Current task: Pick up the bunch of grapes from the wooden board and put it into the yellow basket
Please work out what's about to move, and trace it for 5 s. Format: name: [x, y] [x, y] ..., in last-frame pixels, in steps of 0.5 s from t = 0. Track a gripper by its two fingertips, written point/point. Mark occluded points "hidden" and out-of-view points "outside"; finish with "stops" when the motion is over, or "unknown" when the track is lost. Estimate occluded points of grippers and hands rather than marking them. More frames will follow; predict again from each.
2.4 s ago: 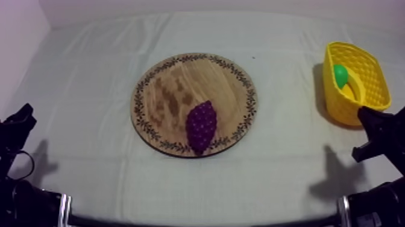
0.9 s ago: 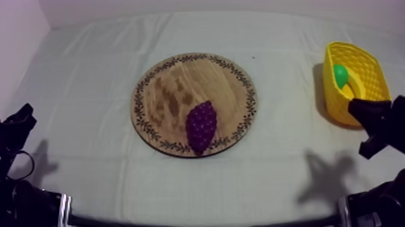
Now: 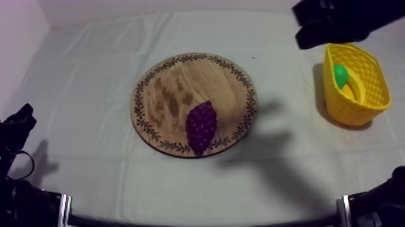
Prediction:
purple bunch of grapes: [201, 127] [201, 127] [201, 127] [201, 127] [201, 127] [201, 127] [201, 127] [201, 127] [202, 127] [208, 89] [222, 46]
robot's right gripper: [306, 40]/[307, 40] [248, 55]/[249, 55] [221, 60]/[228, 58] [206, 63]/[246, 53] [201, 93]/[248, 78] [194, 121]/[239, 104] [187, 127]/[229, 111] [189, 129]/[224, 115] [194, 127]/[223, 116] [193, 96]/[226, 85] [207, 46]/[241, 38]

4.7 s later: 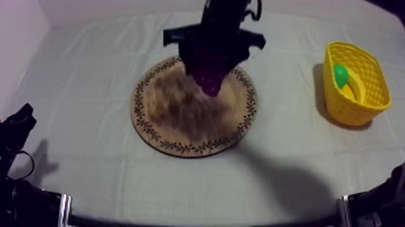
purple bunch of grapes: [210, 70] [246, 40] [305, 27] [363, 37] [371, 57] [358, 83] [353, 93] stops
robot's right gripper: [195, 71]/[229, 61] [221, 42]/[255, 35] [290, 25]/[319, 23] [355, 33]/[379, 37] [365, 45]/[389, 50] [349, 65]/[375, 68] [344, 63]/[376, 68] [360, 55]/[384, 60] [367, 65]/[378, 66] [365, 99]/[365, 99] [355, 125]/[355, 125]

